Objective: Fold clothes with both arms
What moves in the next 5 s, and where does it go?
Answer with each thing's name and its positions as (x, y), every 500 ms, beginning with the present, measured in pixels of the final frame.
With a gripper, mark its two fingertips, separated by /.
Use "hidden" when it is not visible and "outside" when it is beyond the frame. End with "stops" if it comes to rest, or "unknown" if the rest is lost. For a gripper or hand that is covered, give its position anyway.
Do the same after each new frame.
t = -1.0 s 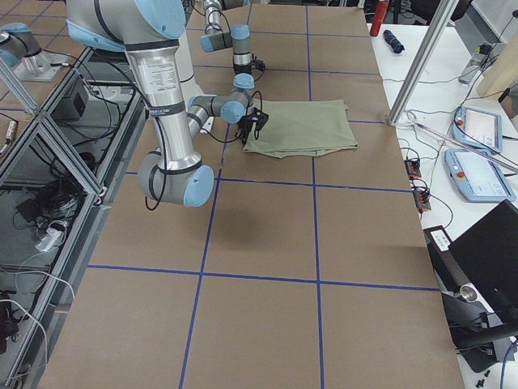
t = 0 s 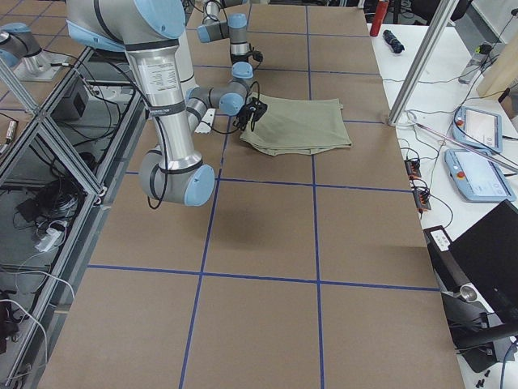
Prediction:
robot's left gripper: (243, 95)/(243, 96) (232, 89)/(232, 89) (240, 86)/(240, 86) (265, 83)/(266, 83) (284, 86)/(284, 86) (298, 89)/(298, 89) (320, 86)/(322, 87) (326, 75)/(334, 82) (321, 52)/(325, 60) (325, 15)/(323, 25) outside/(310, 3)
robot's right gripper: (243, 130)/(243, 130) (228, 116)/(228, 117) (242, 117)/(242, 118) (276, 111)/(276, 111) (299, 114)/(299, 114) (307, 120)/(307, 121) (318, 122)/(314, 126) (330, 119)/(320, 131) (332, 123)/(325, 138) (339, 169)/(343, 187) (321, 228)/(332, 252)

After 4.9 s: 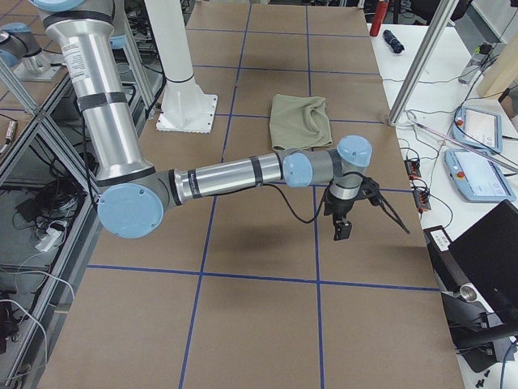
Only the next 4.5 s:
robot's left gripper: outside/(314, 6) outside outside outside stops
robot's right gripper: (327, 216)/(336, 239) (291, 259)/(300, 288) (281, 265)/(288, 296) (277, 269)/(282, 300) (272, 272)/(276, 303) (269, 267)/(269, 298) (274, 255)/(272, 286) (276, 247)/(275, 275) stops

